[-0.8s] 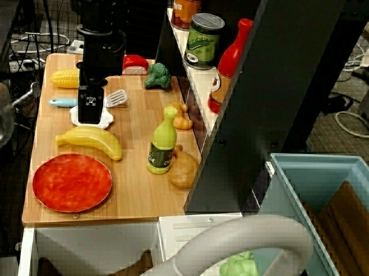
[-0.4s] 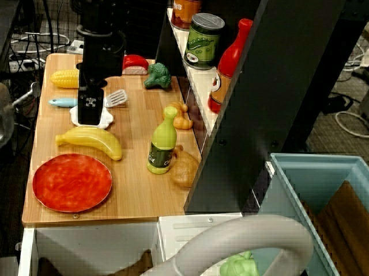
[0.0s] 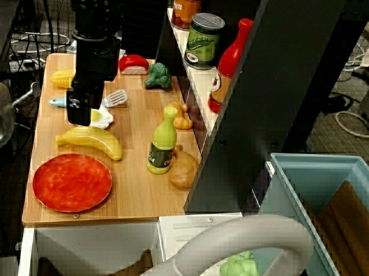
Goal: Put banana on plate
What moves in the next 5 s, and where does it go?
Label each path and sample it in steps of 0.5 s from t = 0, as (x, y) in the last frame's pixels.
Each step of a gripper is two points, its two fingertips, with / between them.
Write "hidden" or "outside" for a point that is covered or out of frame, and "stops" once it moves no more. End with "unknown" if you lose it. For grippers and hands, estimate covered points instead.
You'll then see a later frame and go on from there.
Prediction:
yellow banana: (91, 140) (91, 140) (91, 140) (91, 140) (91, 140) (89, 141) (87, 140) (84, 123) (65, 124) (44, 135) (45, 163)
black robot gripper: (80, 124)/(94, 108) (80, 114)/(98, 101) (79, 123)/(96, 109) (79, 132)/(94, 117) (77, 140)/(91, 125) (68, 146)/(80, 128) (65, 145)/(74, 129) (60, 125)/(70, 111) (41, 126)/(53, 111) (18, 138)/(33, 122) (15, 165)/(32, 148)

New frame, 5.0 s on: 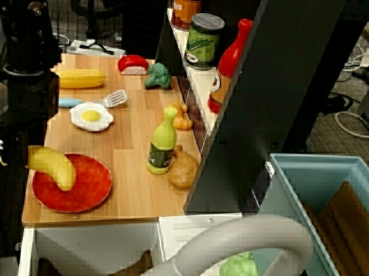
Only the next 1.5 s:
yellow banana: (45, 163) (56, 164) (64, 165) (67, 166)
black robot gripper: (15, 165)/(32, 148) (29, 166)/(43, 150) (35, 168)/(49, 152) (30, 174)/(47, 156)

